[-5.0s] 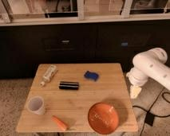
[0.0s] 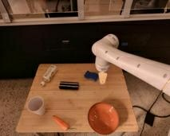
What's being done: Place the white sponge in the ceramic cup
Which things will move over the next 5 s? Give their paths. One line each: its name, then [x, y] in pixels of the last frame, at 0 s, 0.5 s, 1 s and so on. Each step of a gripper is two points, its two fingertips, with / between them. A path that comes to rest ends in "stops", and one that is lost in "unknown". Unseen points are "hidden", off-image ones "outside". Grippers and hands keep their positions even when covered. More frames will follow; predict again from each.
robot's right gripper: [101, 85]/[98, 68] [99, 85]/[95, 69] [96, 85]/[93, 69] [94, 85]/[92, 69] [94, 86]/[92, 70] [93, 86]/[92, 70] [92, 86]/[91, 70] [91, 86]/[91, 70] [90, 86]/[90, 71] [89, 86]/[89, 71] [89, 85]/[89, 70]

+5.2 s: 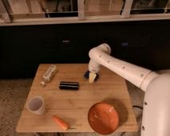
robot's right gripper: [89, 83]/[89, 68] [90, 82]/[90, 67] [91, 81]/[91, 67] [90, 82]/[90, 68] [90, 82]/[89, 68] [90, 83]/[89, 69] [89, 83]/[89, 69] [89, 83]/[88, 69] [88, 82]/[89, 69] [90, 82]/[90, 69] [91, 83]/[92, 71]

